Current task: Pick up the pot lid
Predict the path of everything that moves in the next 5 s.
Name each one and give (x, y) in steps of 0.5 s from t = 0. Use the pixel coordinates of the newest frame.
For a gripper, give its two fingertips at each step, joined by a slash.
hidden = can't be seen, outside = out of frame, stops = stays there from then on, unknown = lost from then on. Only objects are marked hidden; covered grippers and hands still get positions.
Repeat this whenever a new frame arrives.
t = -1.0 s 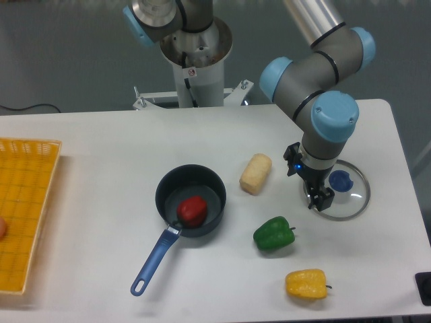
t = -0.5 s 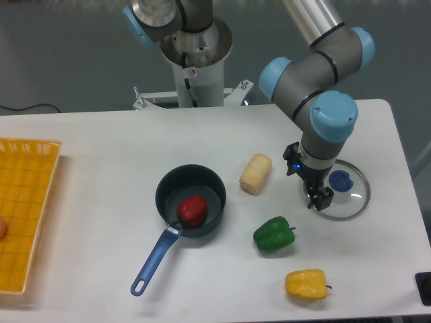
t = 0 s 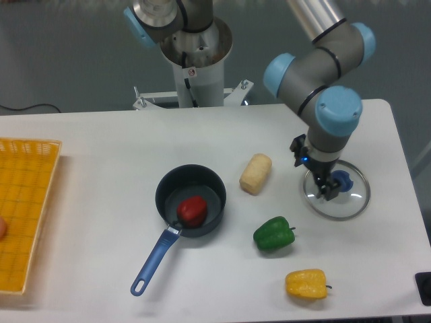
gripper: (320, 193)/(300, 164) (330, 191)/(307, 164) (336, 193)/(316, 165) (347, 192)/(322, 166) (354, 197)/(325, 176) (363, 195)/(333, 175) (364, 193)/(332, 175) (360, 194)/(329, 176) (358, 195)/(327, 177) (355, 191)/(326, 173) (355, 191)/(325, 173)

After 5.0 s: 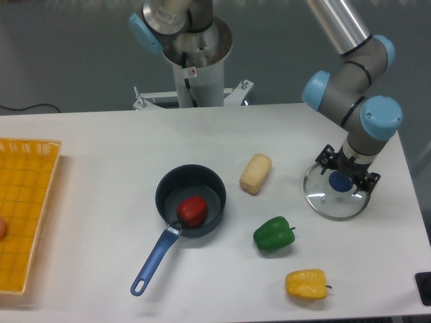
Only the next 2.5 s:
glass pot lid with blue knob: (337, 190) (337, 190) (336, 190) (339, 188) (333, 188) (328, 187)
gripper: (355, 191)/(325, 173) (353, 191)/(325, 174) (349, 190)/(328, 177) (348, 189)/(330, 178) (348, 190)/(330, 179) (336, 192)/(319, 180)

